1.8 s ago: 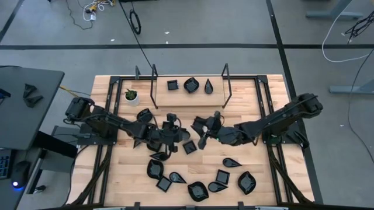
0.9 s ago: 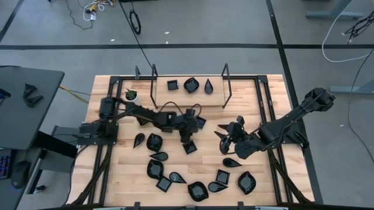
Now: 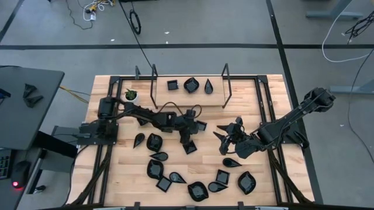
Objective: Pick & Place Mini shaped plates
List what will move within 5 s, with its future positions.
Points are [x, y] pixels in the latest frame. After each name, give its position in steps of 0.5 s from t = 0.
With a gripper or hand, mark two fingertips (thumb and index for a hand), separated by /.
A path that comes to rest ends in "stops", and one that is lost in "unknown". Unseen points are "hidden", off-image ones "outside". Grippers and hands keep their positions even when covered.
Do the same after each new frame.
black square mini plate: [200, 125] [186, 104] [174, 84] hidden hidden hidden hidden hidden [171, 84] stops
robot's left gripper: [198, 130]/[198, 130] [184, 107]/[184, 107] [174, 87]/[174, 87] [172, 88]/[172, 88] [170, 88]/[170, 90] [174, 90]/[174, 93] [172, 88]/[172, 89] [177, 94]/[177, 94] [183, 124]/[183, 125] [158, 141]/[158, 142] [146, 140]/[147, 142]
robot's right gripper: [213, 133]/[217, 127] [213, 133]/[216, 127] [212, 133]/[216, 127] [212, 133]/[216, 127] [212, 133]/[216, 127] [212, 133]/[215, 127] [212, 133]/[215, 127] [212, 133]/[215, 127] [210, 131]/[214, 126] [207, 132]/[211, 127] [205, 129]/[209, 124]

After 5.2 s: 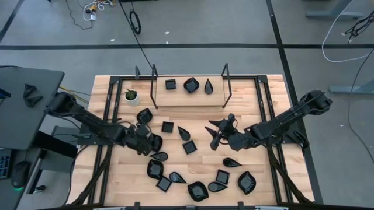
black leaf-shaped mini plate: [154, 142] [157, 143] [162, 137] [174, 134] [176, 134] [177, 134] [178, 135] [187, 98] [191, 84] stops
robot's left gripper: [147, 138]/[150, 142] [153, 138]/[154, 139] [160, 130]/[160, 130] [171, 125]/[171, 125] [171, 125]/[171, 125] [171, 125]/[172, 125] [175, 120]/[176, 122] [170, 127]/[171, 131] [169, 124]/[170, 128] stops
robot's right gripper: [205, 127]/[208, 122] [204, 127]/[208, 121] [198, 133]/[200, 127] [177, 150]/[175, 143] [176, 145]/[174, 140] [175, 141]/[175, 140] [175, 145]/[175, 145] [186, 103]/[186, 103] [190, 89]/[190, 89] [190, 92]/[190, 91] [192, 91]/[191, 88]

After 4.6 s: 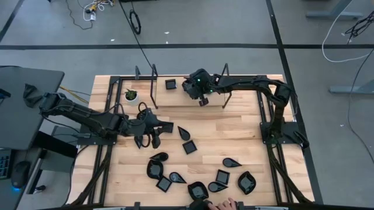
robot's right gripper: [190, 91]/[190, 91] [193, 90]/[192, 86] [187, 99]/[188, 93] [184, 135]/[185, 130] [183, 132]/[186, 126] [182, 131]/[183, 128] [183, 128]/[183, 127] [202, 93]/[202, 93] [210, 83]/[210, 83] stops

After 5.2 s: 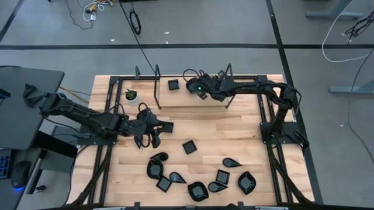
robot's left gripper: [168, 123]/[169, 127] [168, 123]/[169, 127] [168, 123]/[169, 127] [168, 123]/[169, 127] [168, 122]/[169, 126] [168, 122]/[169, 126] [168, 122]/[169, 126] [167, 124]/[169, 128] [167, 124]/[169, 128] [167, 118]/[169, 122] [167, 114]/[169, 118]
robot's right gripper: [210, 80]/[210, 80] [212, 86]/[213, 86] [211, 87]/[211, 87] [208, 85]/[212, 84] [211, 80]/[214, 79] [206, 79]/[212, 75] [212, 80]/[216, 76] [242, 76]/[246, 75] [245, 72]/[247, 72] [221, 85]/[221, 85] [205, 78]/[206, 77]

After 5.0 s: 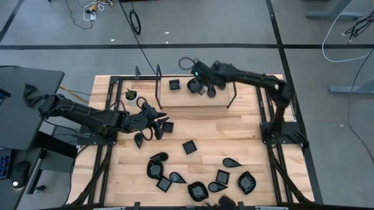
robot's right gripper: [205, 78]/[206, 77] [210, 77]/[216, 71] [214, 80]/[219, 75] [212, 79]/[218, 74] [212, 80]/[218, 75] [210, 82]/[215, 78] [215, 78]/[220, 73] [216, 80]/[220, 75] [218, 82]/[222, 77] [217, 82]/[221, 78] [218, 80]/[219, 79]

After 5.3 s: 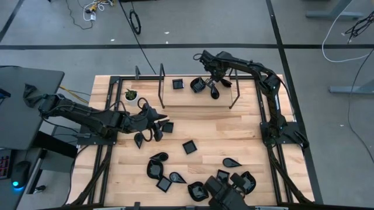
black teardrop mini plate: [225, 83] [218, 80] [209, 110] hidden hidden [209, 138] stops
hand on the right: [231, 192]/[241, 192] [226, 205]/[234, 204] outside outside outside outside outside outside outside outside outside
robot's right gripper: [217, 79]/[218, 78] [208, 73]/[209, 72] [196, 104]/[197, 103] [201, 133]/[202, 132] [198, 135]/[199, 133] [200, 136]/[203, 130] [206, 126]/[210, 122] [208, 99]/[208, 99] [213, 95]/[213, 95] [215, 90]/[216, 90] [209, 90]/[209, 90]

